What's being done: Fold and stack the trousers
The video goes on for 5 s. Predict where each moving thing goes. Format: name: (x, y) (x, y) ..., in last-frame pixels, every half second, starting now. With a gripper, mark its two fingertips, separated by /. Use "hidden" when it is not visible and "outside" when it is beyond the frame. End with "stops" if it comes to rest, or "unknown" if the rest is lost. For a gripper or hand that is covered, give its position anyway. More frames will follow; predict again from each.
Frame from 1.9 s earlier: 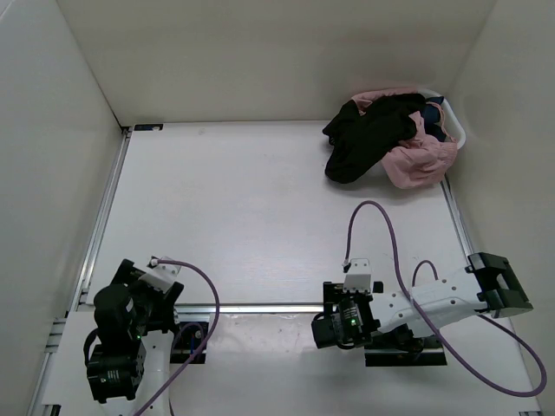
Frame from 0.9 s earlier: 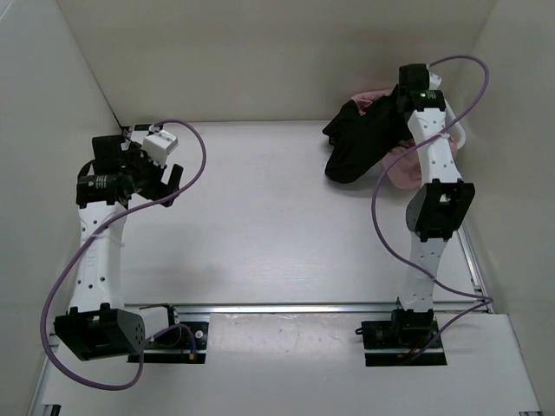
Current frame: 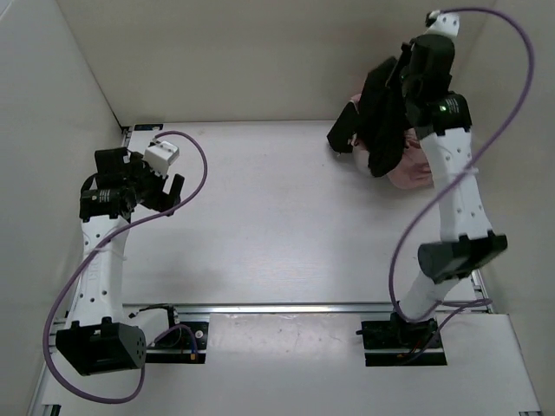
black trousers: (380, 116) (333, 128) (262, 222) (261, 224) (260, 225) (264, 217) (296, 228) (299, 230) (281, 212) (265, 195) (274, 214)
robot's left gripper: (153, 184)/(179, 199) (139, 181)/(169, 193) (127, 177)/(159, 189) (140, 211)/(169, 222) (143, 225)/(172, 234) (155, 233)/(180, 244) (215, 223)/(231, 242) (228, 259)/(239, 280) (202, 234)/(202, 234) (121, 131)/(121, 131) (167, 134)/(187, 153)
robot's right gripper: (400, 69)/(400, 69) (319, 30)/(319, 30) (284, 145)/(309, 149) (243, 223)/(265, 212) (235, 225)/(239, 223) (265, 165)/(265, 165) (365, 177)/(365, 177) (374, 184)/(374, 184) (371, 187)/(371, 187) (335, 169)/(335, 169) (371, 188)/(397, 206)

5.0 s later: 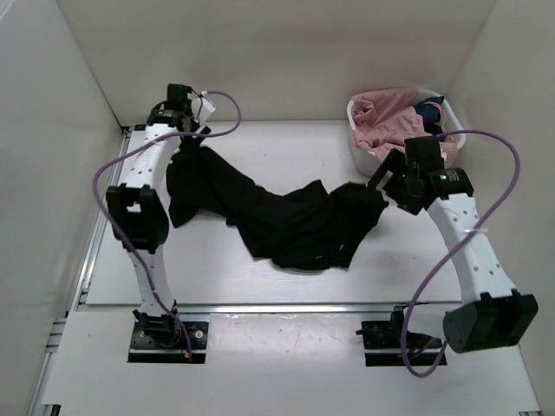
black trousers: (273, 214) (286, 217) (282, 214) (278, 198) (279, 187) (292, 192) (295, 192) (273, 182) (246, 209) (247, 217) (251, 218)
robot's left gripper: (165, 130)/(185, 148) (180, 185)/(199, 207) (188, 208)/(205, 230) (224, 205)/(238, 228) (253, 224)/(261, 249) (245, 224)/(261, 242) (248, 224)/(248, 224) (138, 154)/(138, 154) (144, 214)/(144, 214) (147, 175)/(164, 191) (104, 274)/(126, 292)
robot's right gripper: (370, 185)/(396, 203) (347, 257)/(370, 275) (343, 256)/(343, 256) (308, 121)/(308, 121) (348, 98)/(348, 98) (368, 113)/(368, 113) (378, 120)/(378, 120) (382, 127)/(382, 127) (392, 200)/(392, 200) (383, 219)/(383, 219) (391, 227)/(391, 227)

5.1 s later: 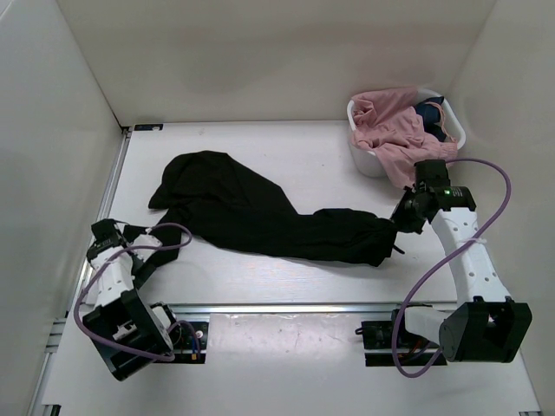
black trousers: (251, 218) (251, 218) (254, 223) (257, 228) (260, 233) (260, 231) (263, 220) (265, 239) (269, 254) stops
robot's left gripper: (106, 274)/(128, 291) (121, 273)/(121, 273) (69, 207)/(69, 207) (118, 211)/(118, 211) (104, 205)/(119, 209) (98, 244)/(117, 243) (111, 237)/(111, 237) (102, 265)/(102, 265) (105, 293)/(117, 292) (99, 182)/(124, 191) (203, 117)/(224, 133)
robot's right gripper: (391, 227)/(391, 227) (393, 226)/(393, 226) (442, 222)/(442, 222) (433, 237)/(433, 237) (428, 233)/(428, 233) (427, 236)/(427, 236) (426, 217)/(426, 217) (441, 243)/(441, 243) (430, 270)/(449, 290) (439, 239)/(460, 262) (411, 202)/(438, 217)

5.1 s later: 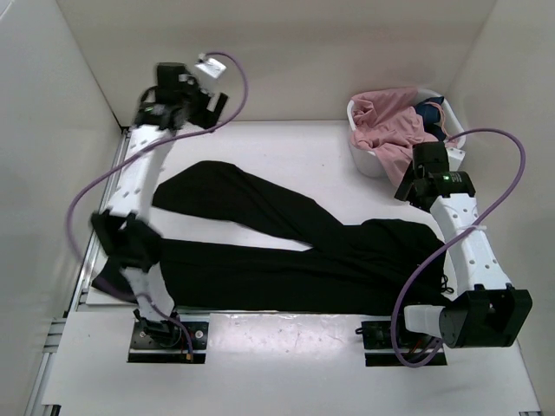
robot's left gripper: (192, 102)/(217, 118) (206, 147)/(225, 159) (196, 161)/(213, 172) (192, 173)/(193, 174) (160, 243)/(174, 256) (162, 150)/(183, 162) (191, 176)/(194, 177) (152, 201)/(153, 202) (126, 207)/(150, 210) (146, 195)/(169, 200) (163, 199)/(163, 199)
robot's right gripper: (409, 199)/(439, 211) (407, 218)/(435, 232) (403, 231)/(425, 248) (410, 243)/(413, 246) (409, 244)/(412, 247) (406, 241)/(413, 247) (410, 237)/(421, 246) (407, 241)/(418, 251) (406, 234)/(424, 250) (407, 222)/(425, 238) (412, 234)/(412, 234)

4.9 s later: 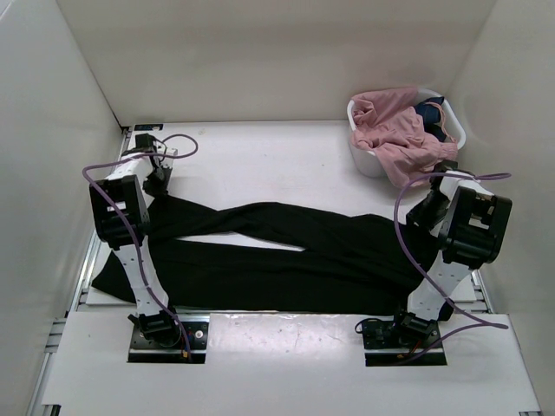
black trousers: (273, 260) (279, 256) (278, 260) (272, 271) (269, 278) (270, 278) (272, 278) (274, 249) (274, 240) stops
robot's left gripper: (162, 200)/(163, 200) (144, 156)/(144, 156) (118, 188)/(118, 188) (95, 252)/(95, 252) (89, 278)/(89, 278) (74, 283)/(98, 294) (118, 280)/(135, 290) (123, 255)/(140, 263) (122, 250)/(140, 259) (124, 252)/(142, 260) (127, 256)/(145, 263)
robot's right gripper: (409, 231)/(415, 236) (423, 212)/(423, 212) (430, 225)/(430, 225) (418, 282)/(418, 282) (417, 289)/(418, 290) (412, 272)/(425, 290) (384, 281)/(396, 291) (390, 240)/(401, 247) (398, 209)/(420, 227) (402, 242)/(422, 262) (416, 242)/(416, 242)

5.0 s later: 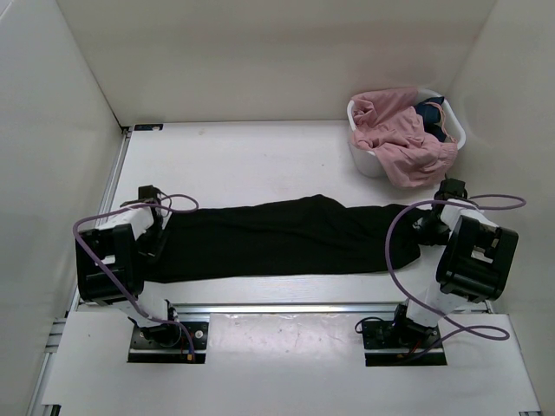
black trousers: (274, 240) (270, 237) (253, 238) (240, 240) (238, 239) (237, 239) (237, 239) (237, 239) (259, 237) (304, 228) (308, 221)
robot's left gripper: (127, 256)/(146, 263) (128, 234)/(148, 242) (140, 251)/(158, 261) (139, 250)/(156, 260) (139, 250)/(156, 259) (132, 198)/(154, 207) (215, 217)/(229, 232) (217, 246)/(229, 262) (218, 233)/(232, 251) (213, 222)/(229, 240) (223, 232)/(237, 244)
robot's right gripper: (416, 241)/(416, 241) (430, 240)/(430, 240) (382, 201)/(382, 201) (272, 229)/(272, 229) (234, 245)/(255, 235) (260, 243)/(279, 235) (331, 234)/(356, 240) (317, 233)/(338, 238) (331, 233)/(331, 233) (391, 195)/(391, 195) (291, 204)/(291, 204)

